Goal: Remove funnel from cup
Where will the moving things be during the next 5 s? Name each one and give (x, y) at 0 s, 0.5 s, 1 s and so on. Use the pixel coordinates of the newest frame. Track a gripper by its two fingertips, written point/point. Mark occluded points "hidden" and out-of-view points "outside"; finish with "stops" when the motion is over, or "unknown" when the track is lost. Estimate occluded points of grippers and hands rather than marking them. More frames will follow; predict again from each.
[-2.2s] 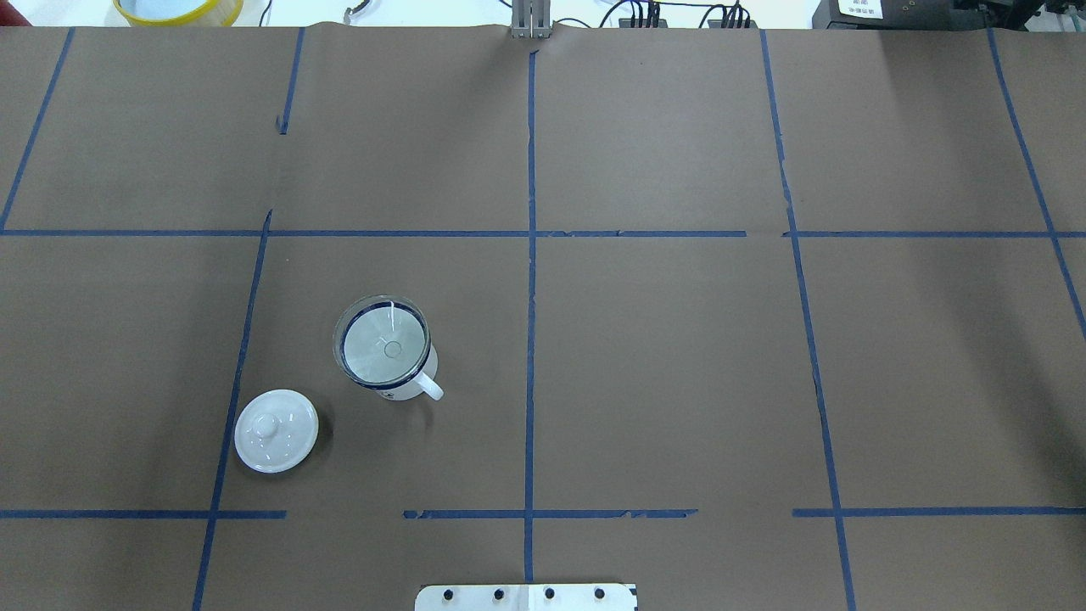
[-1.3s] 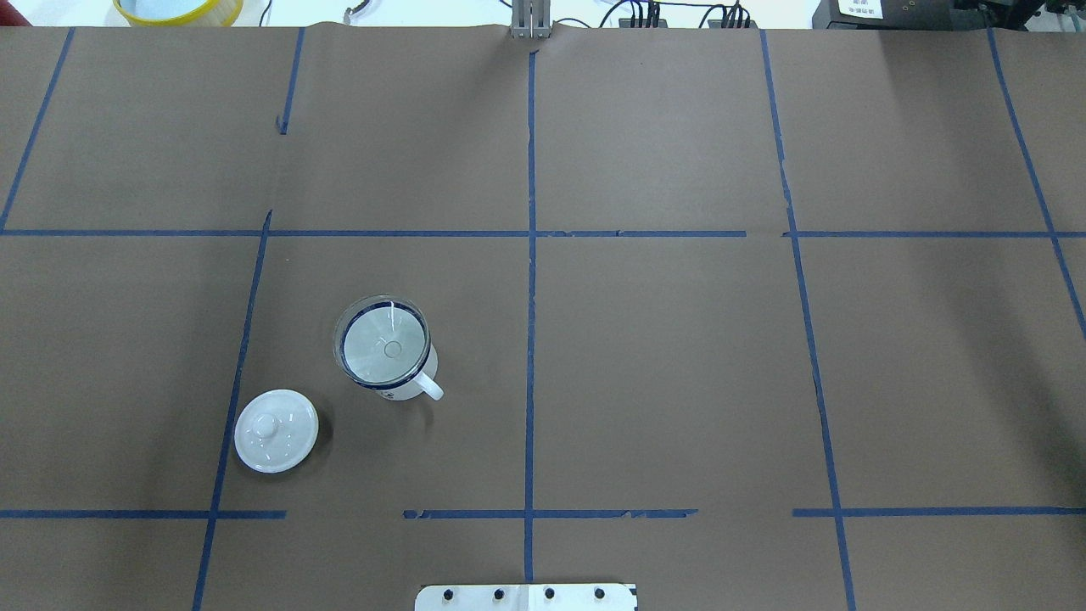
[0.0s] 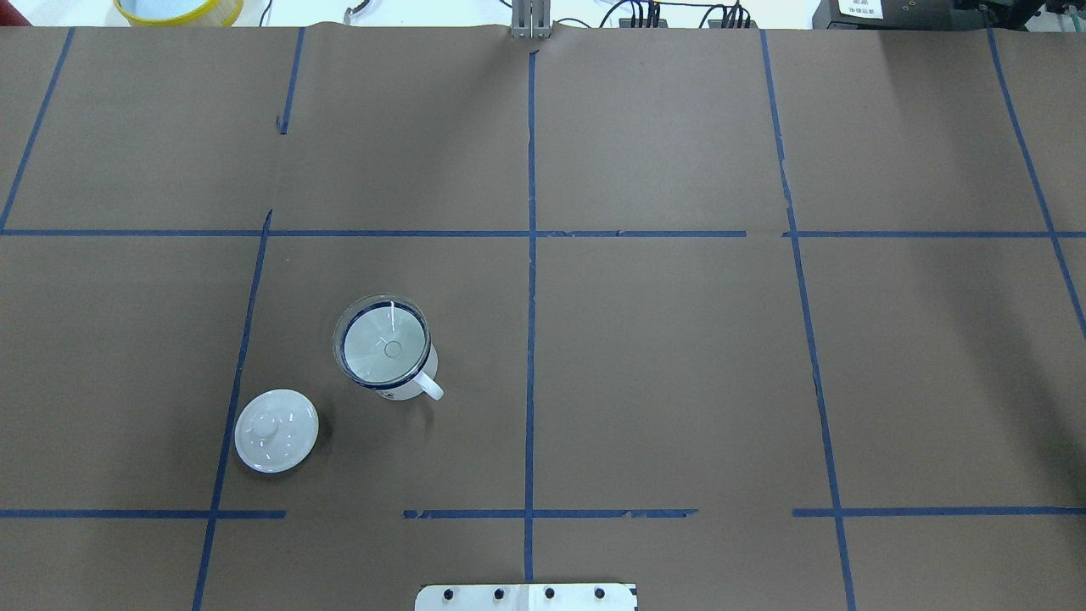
clear funnel: (383, 345) (383, 345) (383, 345) (383, 345) (383, 345) (383, 346) (383, 348) (358, 291) (333, 219) (350, 161) (357, 156)
robot's left gripper: outside (186, 234)/(256, 190) (330, 276)/(390, 226) (365, 307)/(419, 260) (383, 325)/(434, 283) (398, 329)/(432, 302) (416, 318)/(420, 315) (403, 271)/(405, 269) (367, 165)/(370, 162) (369, 120)/(371, 117) (348, 106)/(349, 104)

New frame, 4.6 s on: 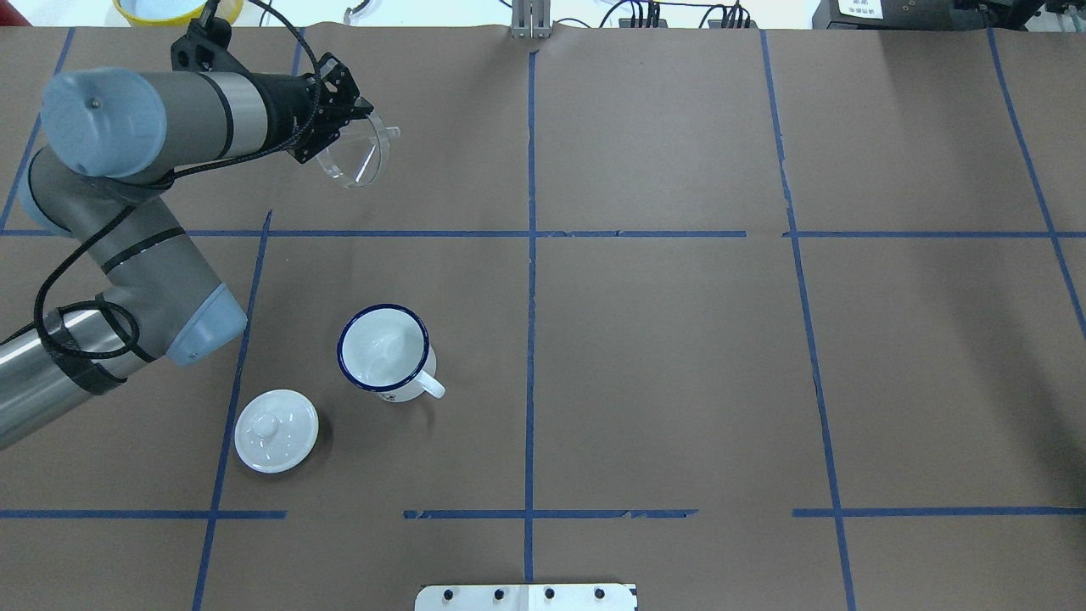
clear funnel: (356, 149) (357, 157) (358, 166) (359, 171) stops
white lid with knob: (277, 431) (277, 431) (277, 431) (277, 431) (277, 431) (277, 431) (277, 431) (277, 431) (277, 431) (268, 427) (250, 408)
robot's left gripper: (367, 112)/(368, 110) (347, 109)/(347, 107) (355, 134)/(356, 131) (371, 146)/(372, 142) (353, 174)/(368, 130) (312, 226)/(350, 180) (254, 342)/(308, 299) (245, 438)/(299, 392) (247, 446)/(297, 405) (256, 443)/(281, 422) (221, 421)/(244, 401)

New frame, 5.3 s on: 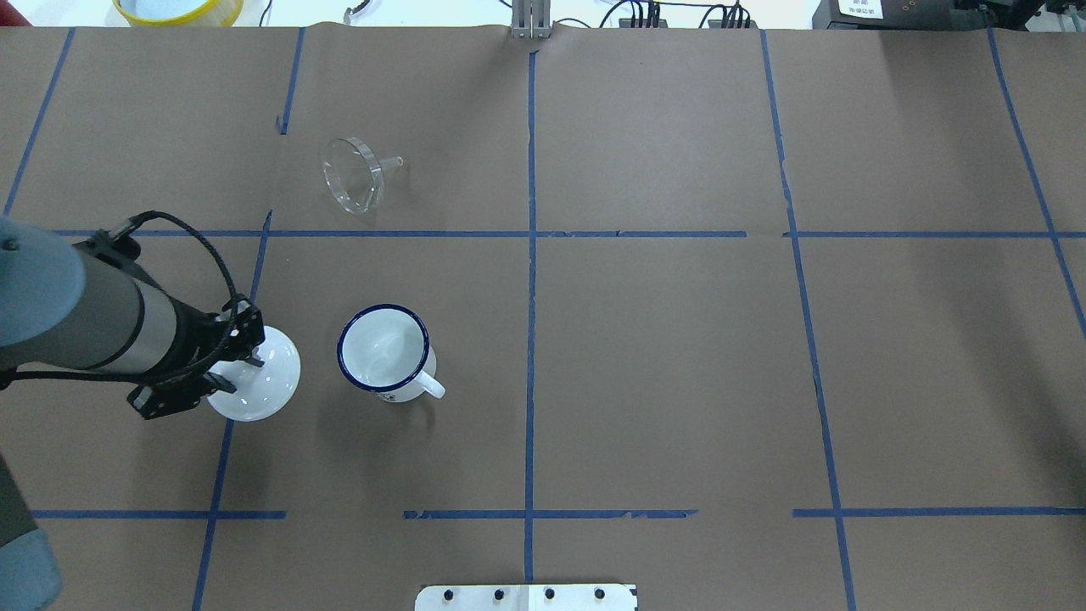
white lid with knob: (253, 373) (335, 348) (368, 345) (380, 348) stops
robot's left gripper: (229, 387)/(252, 365) (322, 354)/(344, 333) (359, 346)/(380, 326) (367, 354)/(389, 335) (371, 353)/(392, 335) (372, 353)/(395, 334) (349, 360)/(406, 315) (248, 275)/(323, 248) outside/(73, 174) outside outside

